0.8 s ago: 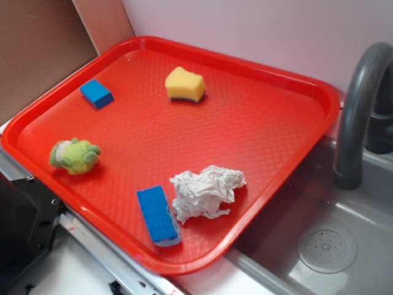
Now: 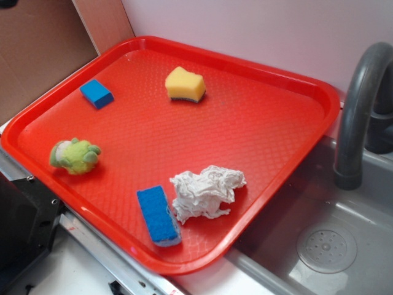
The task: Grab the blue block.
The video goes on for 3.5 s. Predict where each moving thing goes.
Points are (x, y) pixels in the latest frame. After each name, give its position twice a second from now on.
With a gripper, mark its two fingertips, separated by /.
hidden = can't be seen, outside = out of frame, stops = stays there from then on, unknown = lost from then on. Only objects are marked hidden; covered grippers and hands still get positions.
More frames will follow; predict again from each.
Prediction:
blue block: (96, 94) (96, 94) (96, 94) (97, 94) (97, 93) (98, 92) (85, 58) (72, 23)
robot's right gripper: outside/(25, 8) (39, 44)/(86, 26) (73, 73)/(109, 52) (80, 96)/(113, 77) (91, 108)/(122, 90) (95, 111)/(118, 97) (91, 93)/(119, 81) (90, 24)/(122, 11)

